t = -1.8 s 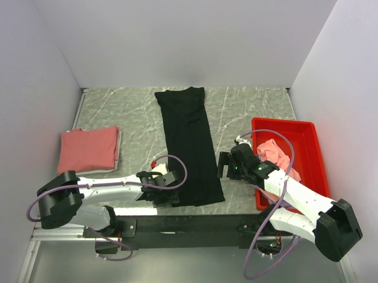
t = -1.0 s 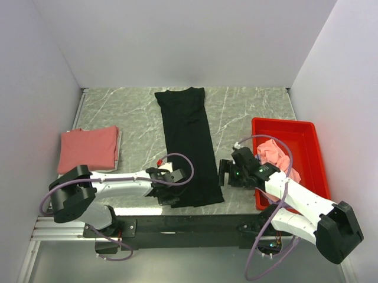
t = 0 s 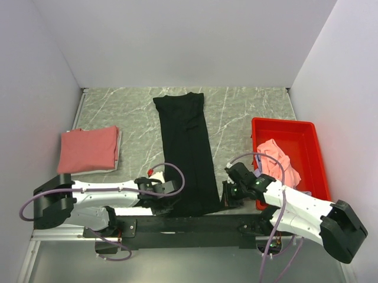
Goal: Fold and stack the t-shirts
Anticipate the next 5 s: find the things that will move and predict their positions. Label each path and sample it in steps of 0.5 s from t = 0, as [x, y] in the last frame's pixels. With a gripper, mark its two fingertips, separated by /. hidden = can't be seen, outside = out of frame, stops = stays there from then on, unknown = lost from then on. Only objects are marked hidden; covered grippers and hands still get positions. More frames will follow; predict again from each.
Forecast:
black t-shirt: [187, 155] [185, 157] [183, 146] [183, 139] [182, 137] stops
robot's left gripper: [167, 213]/[167, 213] [166, 217]/[166, 217] [168, 175]/[168, 175] [165, 147]/[165, 147] [162, 139]/[162, 139] [162, 140]/[162, 140] [154, 142]/[170, 135] [150, 151]/[167, 143] [156, 170]/[168, 163] [161, 171]/[165, 168] [164, 170]/[164, 170]
robot's right gripper: [219, 209]/[219, 209] [217, 208]/[217, 208] [205, 170]/[205, 170] [204, 145]/[204, 145] [204, 133]/[204, 133] [203, 133]/[203, 133] [198, 132]/[209, 133] [200, 141]/[214, 143] [204, 158]/[219, 160] [202, 159]/[216, 162] [203, 163]/[215, 166]

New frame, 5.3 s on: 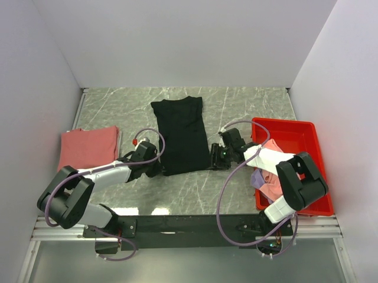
black t-shirt: [182, 136] [182, 137] [181, 144] [182, 154] [183, 157] [183, 158] [183, 157] [183, 154] [183, 151] [182, 146] [182, 146]
robot's left gripper: [165, 170]/[165, 170] [165, 171]/[165, 171] [164, 175]/[164, 175] [155, 173]/[155, 173] [152, 168]/[152, 168] [157, 155]/[157, 155] [156, 140]/[156, 140] [160, 133]/[160, 133] [161, 128]/[161, 128] [161, 125]/[162, 124] [152, 124]/[166, 115]
robot's right gripper: [206, 167]/[212, 168] [209, 168]/[209, 168] [210, 174]/[210, 174] [209, 180]/[209, 180] [210, 179]/[210, 179] [207, 167]/[207, 167] [205, 150]/[205, 150] [206, 139]/[206, 139] [205, 131]/[205, 131] [204, 128]/[204, 128] [198, 118]/[209, 124]

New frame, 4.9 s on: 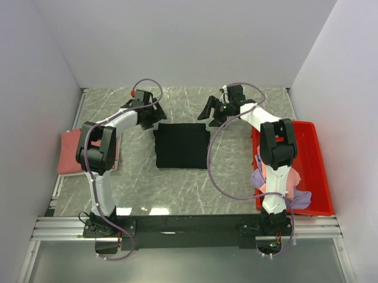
black t-shirt: [182, 146] [182, 146] [182, 146] [182, 146] [182, 146] [182, 146] [183, 146] [175, 146] [158, 145] [135, 142] [116, 135]
robot's left gripper: [153, 126]/[166, 118] [160, 121]/[175, 113] [163, 127]/[177, 119] [159, 124]/[173, 115] [146, 142]/[162, 133] [153, 148]/[169, 141] [161, 147]/[171, 143] [165, 144]/[166, 144] [146, 134]/[146, 134] [121, 124]/[121, 124] [107, 117]/[107, 117]
robot's right gripper: [198, 119]/[209, 125] [193, 121]/[203, 126] [188, 124]/[199, 130] [192, 119]/[205, 124] [218, 128]/[233, 132] [224, 138]/[241, 142] [227, 141]/[244, 145] [227, 142]/[245, 147] [227, 143]/[245, 147] [228, 144]/[246, 148] [228, 147]/[246, 151]

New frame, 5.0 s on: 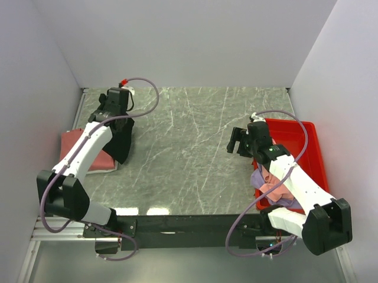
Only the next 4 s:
black t-shirt: [115, 135] [107, 130] [100, 133] [95, 137] [91, 140] [87, 143] stops
robot's left gripper: [106, 116]/[106, 116] [99, 109]/[99, 110] [91, 110]/[91, 110] [87, 122]/[87, 122] [78, 130]/[81, 131] [64, 131]/[87, 130] [70, 117]/[93, 109] [95, 125]/[113, 114] [113, 139]/[130, 129]
robot's right gripper: [228, 147]/[246, 151] [229, 148]/[247, 152] [229, 149]/[247, 153] [229, 150]/[247, 154] [228, 151]/[246, 154] [228, 151]/[246, 155] [227, 151]/[245, 155] [225, 145]/[243, 148] [220, 140]/[236, 143]

